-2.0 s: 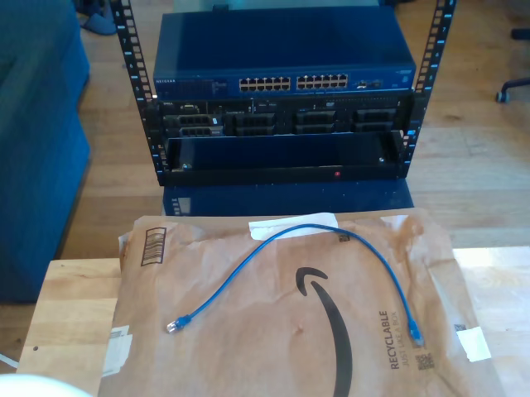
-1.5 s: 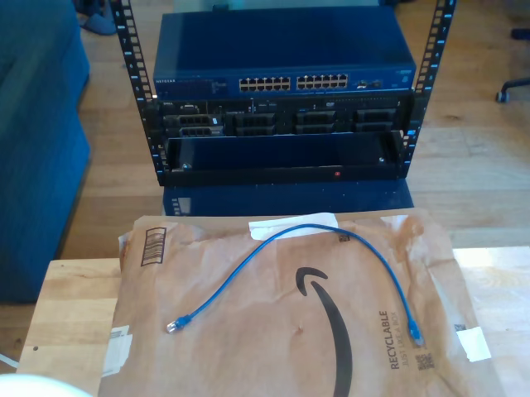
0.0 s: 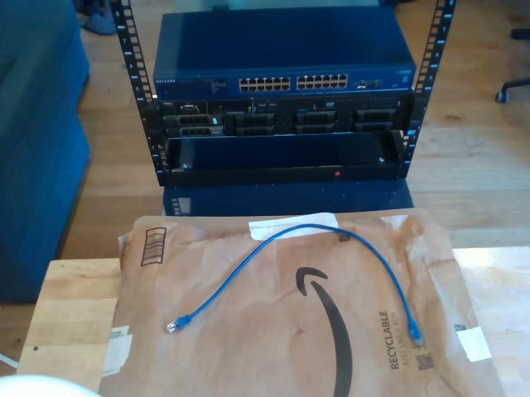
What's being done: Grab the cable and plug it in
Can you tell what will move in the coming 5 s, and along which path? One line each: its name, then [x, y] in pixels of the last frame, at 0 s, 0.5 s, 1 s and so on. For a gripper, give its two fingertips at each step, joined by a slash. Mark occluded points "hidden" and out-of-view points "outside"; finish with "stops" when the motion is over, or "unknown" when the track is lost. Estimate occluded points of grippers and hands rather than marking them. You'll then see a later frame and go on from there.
blue ethernet cable: [301, 273] [301, 273] [301, 273] [301, 273] [301, 273] [302, 273] [302, 272] [322, 277] [418, 304] [411, 314] [403, 313]
robot's left gripper: outside outside outside [62, 388]/[80, 334] [116, 369]/[131, 321] [115, 370]/[130, 323] [115, 370]/[130, 323] [115, 369]/[130, 321] [162, 291]/[167, 248] [239, 237]/[245, 192] [267, 226]/[277, 181]
robot's right gripper: outside outside [449, 268]/[477, 324] [328, 269]/[344, 318] [221, 258]/[243, 300] [202, 287]/[229, 323] [203, 292]/[225, 321] [211, 296]/[213, 299] [326, 259]/[327, 263] [322, 272]/[323, 276] [341, 250]/[342, 255]

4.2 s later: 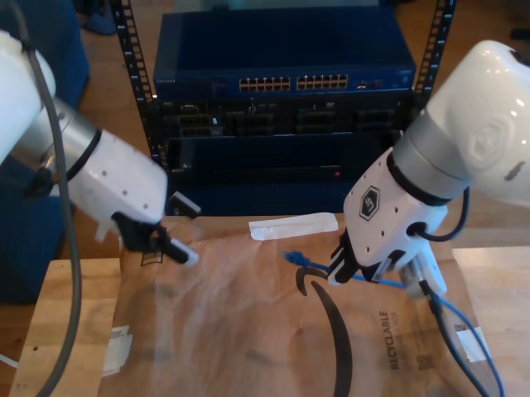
blue ethernet cable: [418, 316] [406, 313] [401, 313] [396, 313] [395, 314] [395, 315] [394, 313] [394, 304] [394, 284] [389, 252] [375, 252]
robot's left gripper: [189, 258]/[193, 217] [251, 239]/[262, 192] [270, 234]/[281, 193] [275, 232]/[283, 202] [279, 228]/[285, 206] [281, 232]/[286, 215] [284, 229]/[287, 218] [284, 228]/[285, 223] [284, 171]/[287, 167] [258, 139]/[262, 137] [242, 130]/[248, 128]
robot's right gripper: [335, 271]/[336, 275] [339, 251]/[340, 256] [333, 245]/[334, 249] [332, 247]/[332, 251] [331, 249]/[332, 253] [331, 250]/[332, 254] [330, 251]/[331, 255] [332, 221]/[343, 266] [369, 69]/[374, 155] [338, 28]/[341, 131] [295, 77]/[305, 172]

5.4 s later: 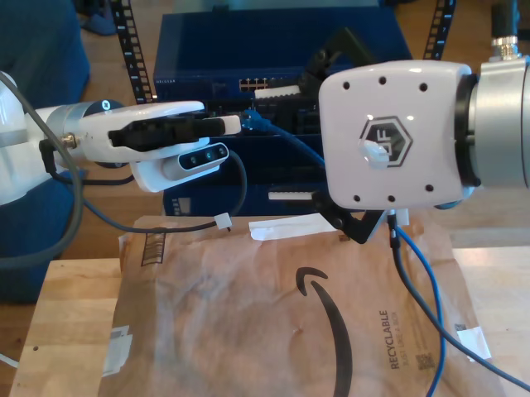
blue ethernet cable: [368, 250] [364, 250] [360, 250] [363, 249] [378, 245] [379, 246] [384, 246] [397, 245] [410, 244] [426, 240] [443, 236]
robot's left gripper: [237, 127]/[243, 125] [237, 129]/[243, 128] [238, 128]/[244, 128] [238, 130]/[244, 129] [239, 133]/[246, 133] [239, 133]/[245, 132] [239, 134]/[245, 133] [195, 137]/[234, 135] [65, 242]/[94, 225] outside outside
robot's right gripper: [264, 100]/[277, 189] [263, 99]/[273, 174] [264, 105]/[269, 157] [261, 114]/[265, 153] [263, 114]/[266, 143] [263, 117]/[265, 136] [259, 122]/[261, 135] [263, 113]/[263, 123] [294, 96]/[294, 105] [364, 83]/[363, 91] [374, 84]/[374, 91]

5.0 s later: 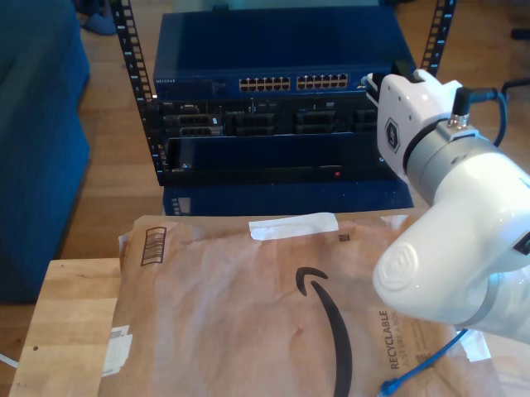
blue ethernet cable: [443, 236] [443, 236] [442, 240] [441, 245] [437, 254] [404, 256] [388, 255] [391, 247] [397, 238] [393, 235] [391, 231]
robot's right gripper: [374, 84]/[374, 91] [375, 84]/[375, 91] [377, 91]/[377, 98] [377, 90]/[377, 97] [375, 103]/[375, 110] [327, 124]/[328, 131] [297, 109]/[298, 116] [294, 101]/[295, 108] [341, 89]/[341, 95] [340, 93]/[340, 98] [346, 91]/[345, 96]

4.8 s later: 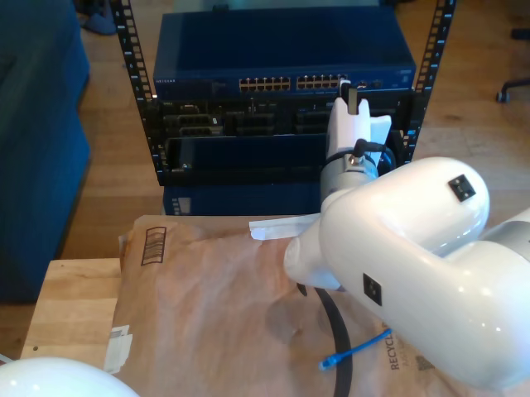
blue ethernet cable: [391, 233] [391, 227] [391, 225] [391, 224] [391, 222] [389, 222] [389, 219] stops
robot's right gripper: [343, 89]/[343, 94] [345, 90]/[345, 94] [343, 88]/[343, 93] [343, 88]/[343, 93] [346, 85]/[345, 90] [344, 89]/[343, 93] [343, 82]/[342, 86] [342, 81]/[341, 98] [353, 102]/[361, 145] [494, 131]/[524, 178] outside

